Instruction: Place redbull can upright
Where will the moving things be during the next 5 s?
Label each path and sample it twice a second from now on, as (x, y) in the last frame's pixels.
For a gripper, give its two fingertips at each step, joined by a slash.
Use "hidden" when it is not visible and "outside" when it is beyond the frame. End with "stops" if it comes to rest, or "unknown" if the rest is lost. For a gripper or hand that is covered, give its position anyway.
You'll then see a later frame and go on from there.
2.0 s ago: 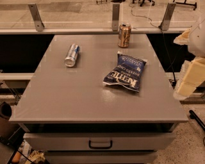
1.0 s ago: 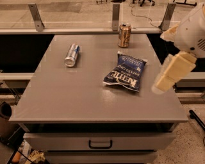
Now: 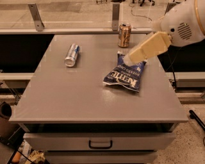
robot gripper with yellow fingers: (126, 61)/(151, 26) (123, 37)/(150, 5) (118, 35)/(146, 5) (97, 39)/(127, 11) (77, 43)/(109, 18) (81, 38)/(121, 18) (84, 33)/(134, 18) (81, 30)/(129, 21) (78, 28)/(125, 23) (73, 28)/(119, 27) (67, 32)/(111, 32)

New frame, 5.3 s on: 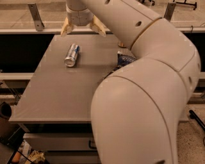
robot gripper with yellow fingers: (62, 36)/(105, 36) (59, 40)/(100, 39) (57, 43)/(97, 43) (57, 47)/(96, 46) (56, 50)/(95, 48) (56, 50)/(94, 49) (55, 51)/(93, 50) (57, 53)/(90, 52) (63, 55)/(80, 55) (65, 55)/(78, 55) (64, 55)/(77, 55)

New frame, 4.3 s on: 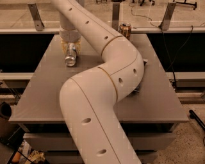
silver and blue Red Bull can: (71, 55) (71, 54) (70, 54) (73, 53) (77, 51) (83, 49) (90, 46) (95, 41) (95, 36) (94, 32) (90, 31)
robot gripper with yellow fingers: (65, 54)/(78, 54) (65, 55)/(77, 55) (64, 55)/(77, 55) (67, 53)/(80, 53) (71, 51)/(84, 51) (76, 48)/(90, 48) (83, 44)/(97, 44) (88, 39)/(102, 38) (87, 33)/(101, 31) (86, 29)/(99, 26) (81, 28)/(94, 25)

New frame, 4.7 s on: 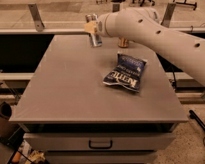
silver and blue Red Bull can: (94, 30) (88, 31) (82, 31) (77, 33) (76, 35) (76, 38) (73, 39) (70, 40) (69, 42) (69, 46) (70, 47)
robot gripper with yellow fingers: (85, 28)/(98, 24) (79, 29)/(92, 25) (73, 29)/(87, 26) (68, 31)/(82, 26) (67, 33)/(81, 28) (67, 35)/(81, 30) (65, 37)/(79, 31) (61, 38)/(75, 33) (60, 41)/(74, 34) (61, 43)/(75, 38) (61, 45)/(75, 40)

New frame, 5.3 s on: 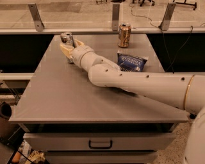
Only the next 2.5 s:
robot gripper with yellow fingers: (61, 45)/(75, 40) (60, 45)/(74, 40) (60, 45)/(74, 41) (60, 45)/(74, 41) (59, 45)/(73, 41) (51, 51)/(82, 39)

